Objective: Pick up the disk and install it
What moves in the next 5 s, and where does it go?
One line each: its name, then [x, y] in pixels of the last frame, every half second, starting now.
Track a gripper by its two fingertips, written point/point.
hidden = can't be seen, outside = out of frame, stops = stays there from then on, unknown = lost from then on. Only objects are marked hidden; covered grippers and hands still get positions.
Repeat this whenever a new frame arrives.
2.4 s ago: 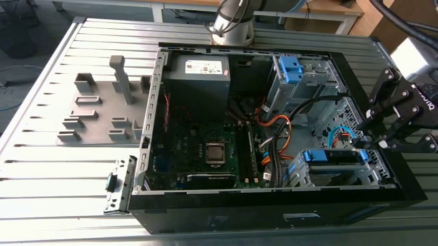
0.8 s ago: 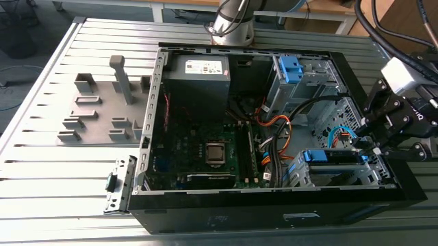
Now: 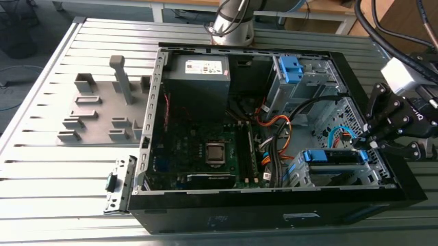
black two-finger gripper: [353, 141]/[355, 146] [353, 141]/[355, 146] [352, 141]/[354, 145] [350, 140]/[352, 145] [348, 140]/[350, 144] [345, 141]/[347, 145] [343, 142]/[345, 146] [343, 142]/[345, 147] stops

